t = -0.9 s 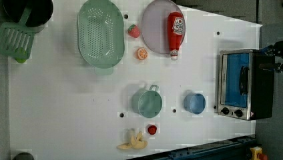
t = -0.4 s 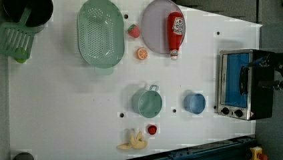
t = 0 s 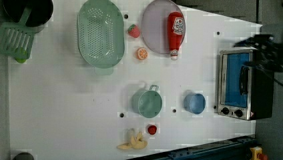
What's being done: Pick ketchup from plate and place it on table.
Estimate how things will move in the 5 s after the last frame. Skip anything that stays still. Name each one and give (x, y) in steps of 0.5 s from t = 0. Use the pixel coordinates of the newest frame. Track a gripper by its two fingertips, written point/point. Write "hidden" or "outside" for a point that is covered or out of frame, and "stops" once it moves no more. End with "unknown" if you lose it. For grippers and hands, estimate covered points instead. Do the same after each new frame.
red ketchup bottle: (176, 34) (176, 34) (176, 34) (176, 34) (176, 34) (175, 34) (180, 39) (209, 45) (225, 56) (203, 84) (192, 88)
black robot gripper: (233, 46)/(244, 64) (190, 41)/(203, 52) (176, 38)/(188, 45) (171, 36)/(183, 41) (169, 30)/(182, 35) (169, 30)/(180, 33) (173, 35)/(184, 36) (201, 39)/(212, 41) (217, 51)/(228, 52) (196, 77)/(206, 77) (187, 81)/(198, 81)

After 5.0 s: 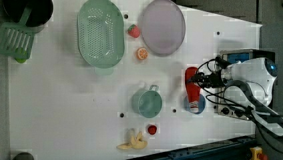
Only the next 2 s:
red ketchup bottle: (193, 88) (183, 89) stops
black robot gripper: (187, 81)/(198, 80) (188, 76)/(200, 83) (215, 67)/(228, 80) (252, 61)/(263, 80) (263, 67)/(275, 85)

